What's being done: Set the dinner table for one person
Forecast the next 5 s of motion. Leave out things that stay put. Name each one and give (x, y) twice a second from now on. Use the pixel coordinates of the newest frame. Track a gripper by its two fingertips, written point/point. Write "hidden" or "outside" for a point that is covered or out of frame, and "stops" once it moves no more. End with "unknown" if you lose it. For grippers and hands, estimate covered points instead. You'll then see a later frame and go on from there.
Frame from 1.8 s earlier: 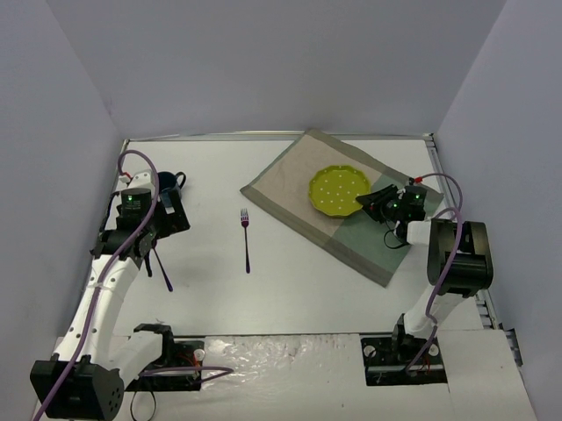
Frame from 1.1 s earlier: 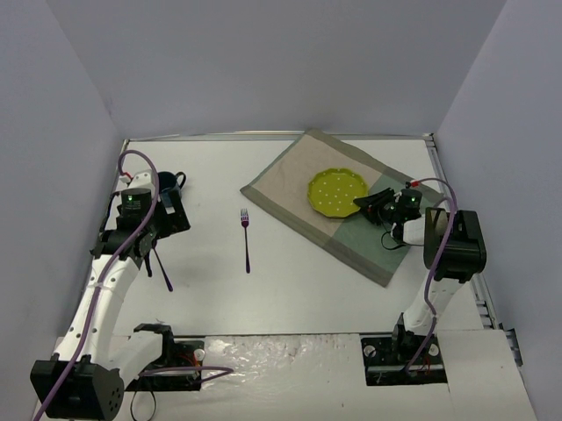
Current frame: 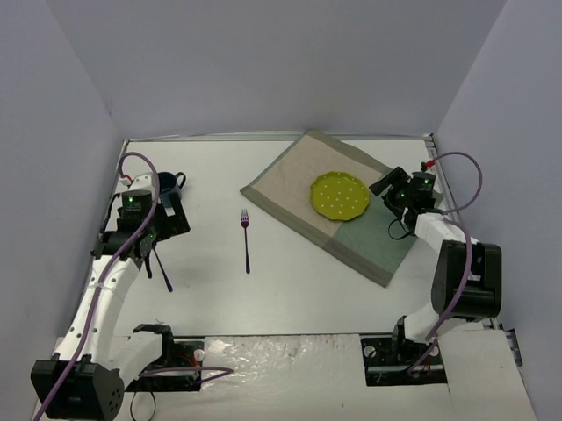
dark blue mug: (168, 189) (168, 189) (168, 189) (168, 189) (168, 191) (184, 196) (231, 199) (234, 210) (234, 210) (247, 220) (347, 183)
robot's left gripper: (152, 230)/(185, 220) (141, 222)/(172, 207) (135, 200)/(159, 181) (144, 201)/(162, 189) (151, 195)/(153, 194) (169, 191)/(170, 191) (213, 194)/(215, 195) (218, 201)/(220, 202) (220, 202)/(222, 202) (205, 189)/(230, 196) (152, 204)/(190, 202)
robot's right gripper: (371, 187)/(385, 201) (352, 195)/(374, 204) (346, 198)/(373, 203) (345, 202)/(372, 205) (343, 203)/(371, 205) (291, 225)/(316, 209) (260, 225)/(278, 199) (252, 226)/(262, 208) (251, 221)/(253, 217) (262, 229)/(265, 225) (345, 195)/(349, 194)

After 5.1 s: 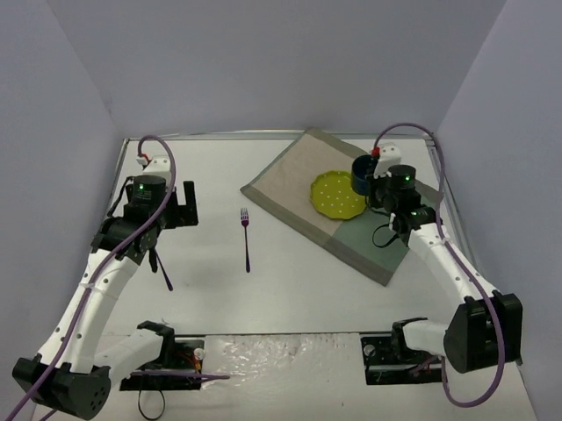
dark blue mug: (367, 175) (405, 180) (422, 187) (424, 191) stops
robot's left gripper: (155, 212)/(192, 210) (154, 224)/(191, 221) (154, 223)/(191, 221) (154, 224)/(191, 221) (155, 224)/(191, 222) (155, 225)/(191, 223) (156, 228)/(192, 224) (169, 236)/(203, 230) (223, 237)/(251, 237) (242, 236)/(253, 237) (249, 236)/(250, 236)
robot's right gripper: (367, 189)/(372, 188) (418, 192)/(423, 192) (422, 197)/(426, 198) (423, 199)/(427, 200) (423, 201)/(428, 202) (421, 190)/(446, 195) (373, 172)/(404, 177) (325, 197)/(356, 195) (332, 203)/(363, 201) (335, 212)/(366, 209) (336, 212)/(367, 210)

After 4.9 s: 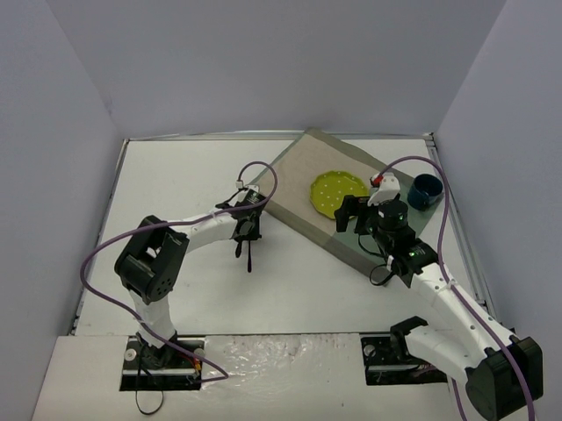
purple fork: (249, 239) (254, 213) (267, 193) (285, 176) stops
robot's left gripper: (248, 236)/(251, 236) (246, 234)/(248, 234) (277, 171)/(279, 171) (291, 171)/(292, 172) (290, 177)/(291, 177) (288, 177)/(290, 178) (275, 172)/(293, 181) (194, 167)/(225, 160) (138, 253)/(157, 238) (149, 253)/(158, 246) (153, 256)/(160, 251)
robot's right gripper: (335, 212)/(367, 210) (338, 214)/(369, 211) (341, 215)/(373, 213) (342, 220)/(374, 217) (343, 223)/(375, 221) (343, 224)/(374, 222) (342, 225)/(374, 223) (340, 226)/(372, 222) (336, 227)/(366, 221) stops

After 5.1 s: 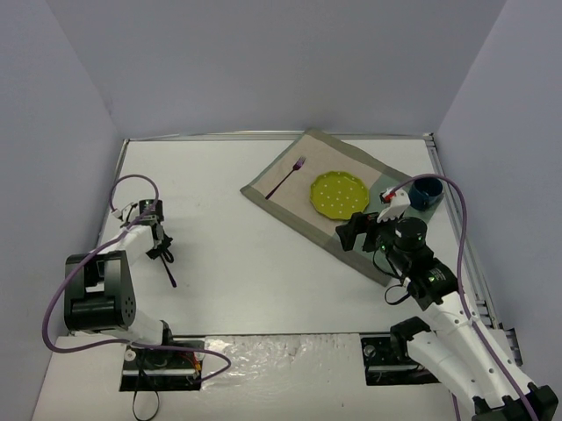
purple spoon: (161, 255) (203, 250) (271, 241) (315, 230) (311, 236) (276, 247) (251, 254) (251, 254) (252, 254) (256, 253) (311, 240)
robot's left gripper: (157, 253)/(159, 250) (200, 246)/(201, 245) (280, 229)/(282, 229) (332, 221)/(333, 221) (297, 238)/(298, 238) (248, 251)/(250, 250) (238, 241)/(251, 237) (146, 210)/(182, 198) (123, 230)/(162, 220) stops
robot's right gripper: (336, 228)/(367, 221) (337, 227)/(368, 221) (349, 222)/(381, 217) (380, 221)/(416, 216) (363, 221)/(396, 218) (332, 226)/(362, 222) (307, 242)/(336, 234) (250, 253)/(275, 241) (244, 257)/(257, 252) (249, 251)/(250, 250) (329, 216)/(331, 216)

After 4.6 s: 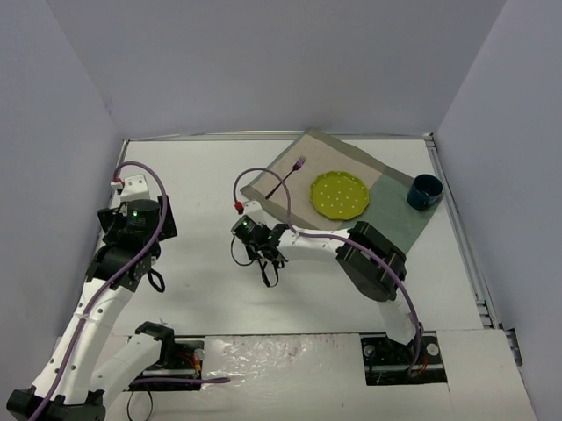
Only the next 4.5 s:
purple spoon: (257, 253) (331, 235) (380, 226) (382, 227) (387, 229) stops
robot's left gripper: (121, 230)/(159, 220) (121, 230)/(159, 221) (121, 230)/(160, 220) (122, 230)/(160, 221) (123, 230)/(161, 221) (123, 230)/(161, 221) (127, 230)/(165, 221) (120, 225)/(160, 216) (106, 238)/(147, 225) (113, 241)/(152, 230)
robot's right gripper: (255, 249)/(257, 249) (348, 212)/(350, 212) (383, 224)/(385, 225) (384, 225)/(385, 226) (390, 227)/(392, 228) (390, 228)/(396, 230) (394, 197)/(421, 211) (424, 185)/(461, 204) (443, 210)/(485, 228) (437, 221)/(478, 238)

